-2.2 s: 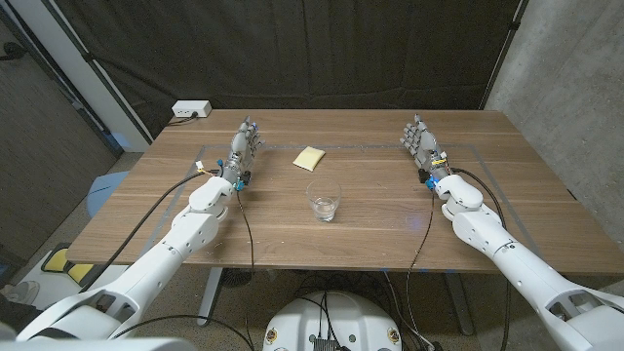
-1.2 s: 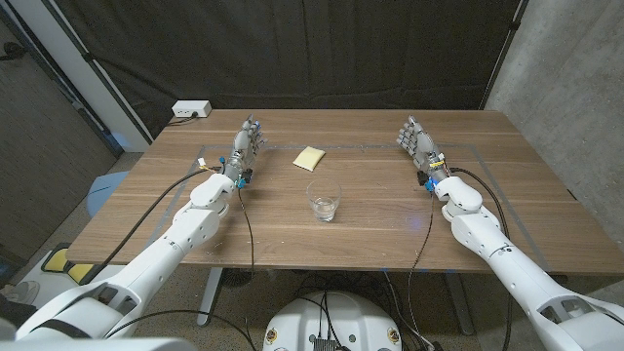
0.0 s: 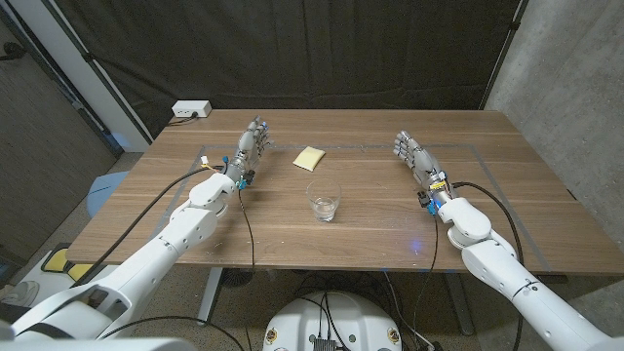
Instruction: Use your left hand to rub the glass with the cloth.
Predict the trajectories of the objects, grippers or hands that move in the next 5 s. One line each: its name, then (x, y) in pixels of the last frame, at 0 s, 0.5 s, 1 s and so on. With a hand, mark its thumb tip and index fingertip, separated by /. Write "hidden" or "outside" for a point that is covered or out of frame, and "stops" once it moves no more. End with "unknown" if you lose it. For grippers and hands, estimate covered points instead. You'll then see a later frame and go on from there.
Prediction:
right robot hand: (403, 132)/(397, 136) (394, 141)/(392, 146) (375, 154)/(385, 144) (355, 167)/(371, 146) (342, 176)/(361, 147) (335, 189)/(353, 154) (328, 202)/(345, 161) (322, 210)/(339, 166) (317, 213)/(336, 169) (315, 213)/(332, 171) (311, 210)/(325, 173)

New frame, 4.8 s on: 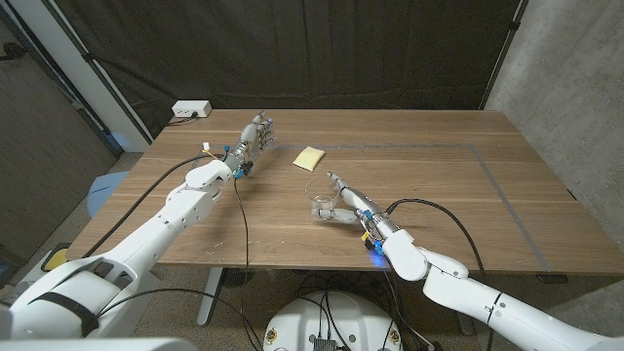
clear drinking glass: (322, 197) (317, 196) (314, 193) (313, 190) (314, 188) (311, 189) (305, 190) (297, 191) (297, 189) (308, 179) (324, 171)
left robot hand: (263, 111)/(271, 120) (262, 111)/(270, 120) (261, 111)/(269, 120) (260, 109)/(268, 118) (261, 108)/(269, 117) (262, 108)/(270, 118) (262, 108)/(270, 118) (260, 109)/(268, 119) (260, 109)/(268, 119) (264, 110)/(271, 118) (277, 124)/(280, 117)
right robot hand: (312, 212)/(328, 173) (310, 208)/(321, 175) (309, 203)/(320, 175) (309, 201)/(323, 171) (306, 202)/(325, 167) (300, 199)/(319, 162) (292, 198)/(310, 160) (289, 199)/(300, 166) (291, 198)/(299, 168) (300, 185)/(312, 158) (314, 176)/(329, 151)

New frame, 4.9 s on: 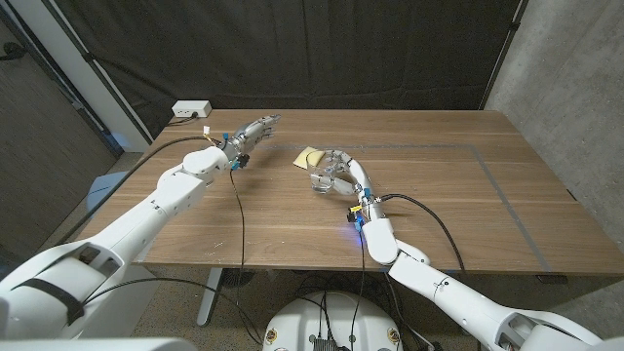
clear drinking glass: (322, 172) (334, 168) (340, 165) (345, 164) (347, 163) (350, 163) stops
left robot hand: (274, 123)/(280, 116) (287, 128)/(281, 119) (292, 135)/(289, 118) (295, 144)/(301, 123) (299, 149)/(306, 131) (301, 154)/(309, 140) (303, 159)/(312, 146) stops
right robot hand: (312, 176)/(326, 152) (324, 173)/(340, 148) (330, 169)/(348, 146) (334, 168)/(352, 145) (336, 168)/(354, 144) stops

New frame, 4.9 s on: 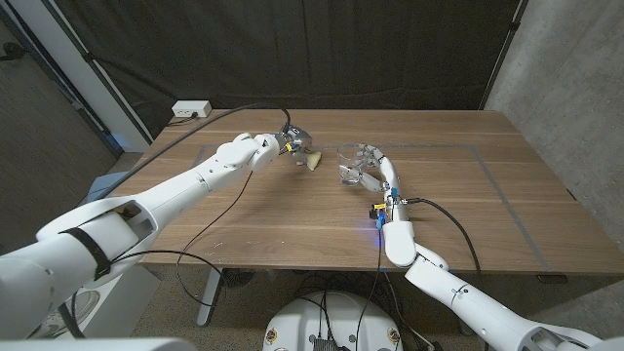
clear drinking glass: (352, 164) (352, 163) (354, 161) (357, 157) (360, 154) (362, 152) (363, 152) (364, 152) (364, 152) (367, 150) (370, 147)
yellow cloth: (310, 159) (315, 146) (319, 136) (323, 131) (333, 135) (343, 139) (348, 135) (353, 128) (355, 127) (352, 135) (350, 143)
left robot hand: (303, 163)/(311, 153) (310, 150)/(311, 140) (314, 140)/(313, 130) (320, 137)/(318, 127) (331, 139)/(326, 131) (340, 143)/(336, 134) (347, 140)/(342, 130) (350, 132)/(346, 123) (351, 131)/(347, 122) (349, 140)/(345, 131) (348, 147)/(344, 137)
right robot hand: (340, 168)/(359, 145) (340, 166)/(359, 145) (343, 162)/(362, 143) (348, 156)/(366, 140) (350, 152)/(370, 139) (353, 151)/(373, 138) (355, 150)/(375, 138) (356, 149)/(375, 139) (358, 148)/(376, 139) (364, 145)/(380, 139) (370, 141)/(386, 137)

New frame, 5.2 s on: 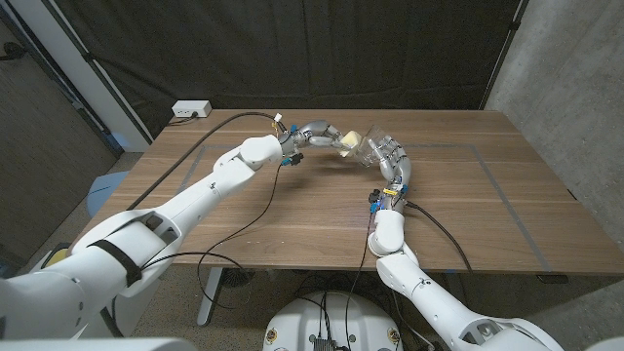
clear drinking glass: (371, 146) (371, 147) (371, 150) (371, 149) (376, 142) (380, 142) (377, 142) (367, 142) (353, 148) (342, 157) (339, 163)
yellow cloth: (349, 143) (358, 134) (367, 121) (366, 121) (362, 135) (356, 152) (336, 160) (318, 163) (307, 163) (300, 163) (291, 170)
left robot hand: (347, 148)/(343, 137) (354, 138)/(352, 128) (363, 125)/(360, 114) (362, 126)/(360, 115) (357, 138)/(355, 129) (351, 154)/(350, 145) (331, 158)/(334, 151) (312, 160)/(315, 154) (302, 163)/(305, 155) (294, 163)/(298, 153) (293, 172)/(295, 154)
right robot hand: (370, 140)/(386, 137) (368, 141)/(387, 137) (366, 145)/(386, 140) (368, 141)/(387, 137) (373, 137)/(392, 132) (374, 135)/(392, 129) (370, 135)/(388, 126) (357, 140)/(379, 126) (341, 149)/(363, 131) (332, 159)/(352, 139) (329, 164)/(348, 145)

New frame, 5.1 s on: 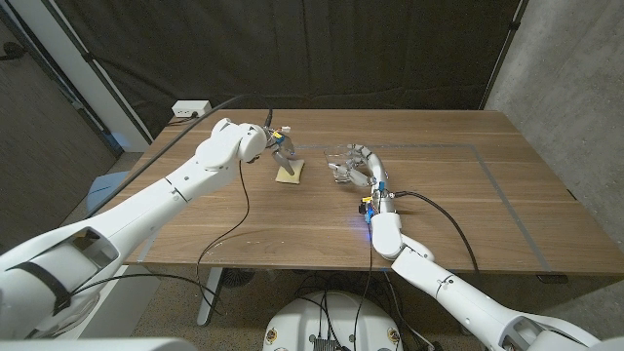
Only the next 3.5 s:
left robot hand: (293, 175)/(294, 154) (300, 161)/(295, 144) (309, 151)/(306, 135) (315, 143)/(311, 127) (312, 138)/(313, 121) (311, 137)/(311, 119) (305, 131)/(302, 113) (294, 120)/(287, 101)
right robot hand: (329, 165)/(348, 146) (329, 167)/(349, 149) (333, 162)/(353, 149) (336, 164)/(358, 150) (336, 165)/(359, 150) (335, 167)/(359, 151) (338, 163)/(362, 149) (348, 153)/(367, 144)

